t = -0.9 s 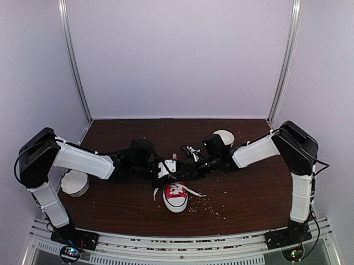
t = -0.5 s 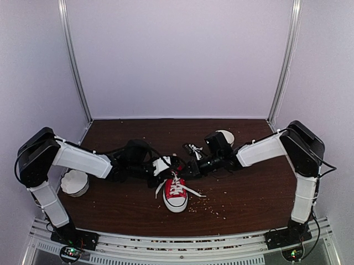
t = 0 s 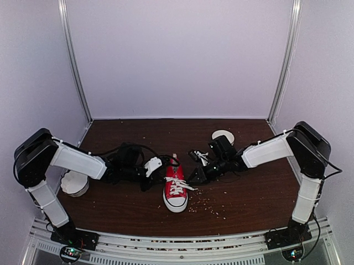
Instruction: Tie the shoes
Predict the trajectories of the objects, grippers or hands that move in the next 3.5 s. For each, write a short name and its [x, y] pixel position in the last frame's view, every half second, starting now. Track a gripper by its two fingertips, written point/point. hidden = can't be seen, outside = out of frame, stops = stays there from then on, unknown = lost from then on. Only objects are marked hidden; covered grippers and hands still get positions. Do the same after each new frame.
left gripper: [165, 179]/[165, 181] [163, 179]/[162, 181] [161, 180]/[161, 182] [159, 180]/[159, 184] [156, 179]/[156, 182] [147, 174]/[146, 177] [113, 155]/[113, 168] [105, 154]/[106, 168]
right gripper: [187, 181]/[188, 183] [193, 181]/[194, 183] [195, 182]/[196, 184] [195, 180]/[196, 183] [196, 177]/[196, 180] [206, 170]/[207, 173] [250, 146]/[255, 158] [268, 150]/[268, 165]

